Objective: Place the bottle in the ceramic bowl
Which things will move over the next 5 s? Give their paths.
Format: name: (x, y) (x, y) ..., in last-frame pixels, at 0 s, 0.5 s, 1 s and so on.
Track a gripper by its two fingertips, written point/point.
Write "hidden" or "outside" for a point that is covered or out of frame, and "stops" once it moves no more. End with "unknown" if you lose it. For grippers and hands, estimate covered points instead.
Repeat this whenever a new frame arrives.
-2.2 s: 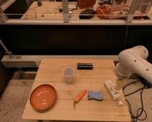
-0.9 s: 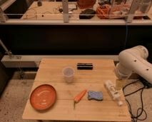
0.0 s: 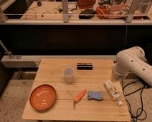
robot's right gripper: (114, 83)/(112, 76) (111, 82)/(110, 78) (112, 85)/(110, 77) (111, 86)/(109, 78) (112, 91)/(108, 75) (113, 92)/(108, 76) (114, 93)/(109, 77) (114, 93)/(109, 77) (114, 94)/(109, 77) (115, 94)/(109, 78) (116, 94)/(109, 78)

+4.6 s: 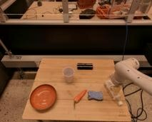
white plastic bottle: (113, 92) (113, 92) (113, 92) (113, 92) (113, 92) (113, 92) (113, 92) (113, 92) (113, 91) (110, 88) (108, 86)
robot's right gripper: (115, 94)/(109, 78) (116, 94)/(109, 78) (117, 94)/(109, 79) (118, 94)/(109, 79) (118, 95)/(109, 80) (118, 95)/(108, 81) (119, 97)/(109, 83) (118, 96)/(109, 84) (116, 93)/(112, 87) (118, 95)/(111, 85) (118, 93)/(111, 84)

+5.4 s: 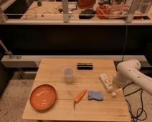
robot's right gripper: (117, 91)/(112, 85) (117, 91)/(110, 83) (114, 88)/(110, 84) (115, 88)/(110, 83) (115, 87)/(109, 82) (115, 86)/(109, 81) (115, 86)/(109, 81) (114, 85)/(109, 81) (115, 85)/(108, 80) (115, 84)/(108, 79) (115, 84)/(107, 79)

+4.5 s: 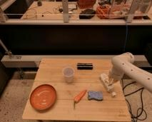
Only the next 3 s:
robot's right gripper: (115, 84)/(108, 79) (115, 84)/(107, 79) (117, 85)/(106, 77) (118, 85)/(104, 75) (118, 86)/(104, 77) (117, 87)/(103, 78) (117, 87)/(102, 79)

